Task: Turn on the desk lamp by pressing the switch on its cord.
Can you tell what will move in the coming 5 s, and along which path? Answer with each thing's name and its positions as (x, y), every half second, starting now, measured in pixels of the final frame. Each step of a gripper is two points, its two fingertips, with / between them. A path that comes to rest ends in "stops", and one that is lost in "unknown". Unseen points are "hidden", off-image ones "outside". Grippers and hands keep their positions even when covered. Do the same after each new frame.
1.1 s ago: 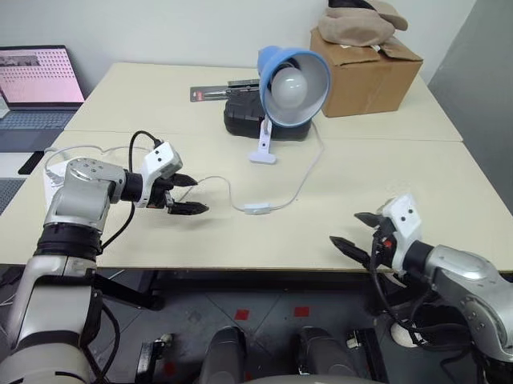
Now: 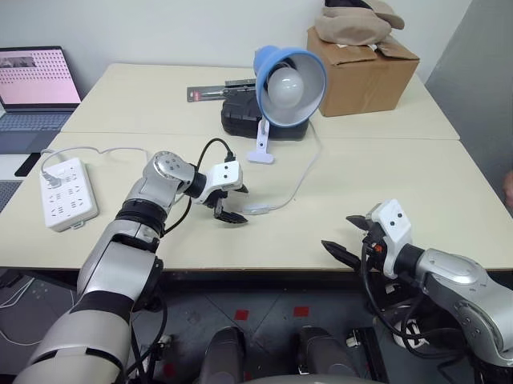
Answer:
white inline cord switch: (256, 209) (256, 207) (263, 206) (278, 205) (290, 204) (292, 203) (294, 200) (293, 197) (291, 194) (268, 178) (251, 171)
left gripper: (248, 221)/(248, 192) (248, 215)/(247, 197) (256, 213)/(254, 204) (275, 215)/(272, 209) (289, 216)/(286, 213) (291, 216)/(287, 213) (293, 215)/(289, 212) (291, 211)/(288, 209) (289, 207)/(286, 206) (266, 190)/(259, 182) (248, 182)/(236, 165)
right gripper: (321, 241)/(345, 218) (320, 242)/(345, 219) (316, 233)/(338, 217) (307, 213)/(319, 212) (293, 195)/(299, 206) (289, 197)/(295, 207) (285, 198)/(292, 208) (294, 201)/(300, 210) (303, 203)/(308, 212) (312, 214)/(324, 214) (314, 220)/(336, 209)

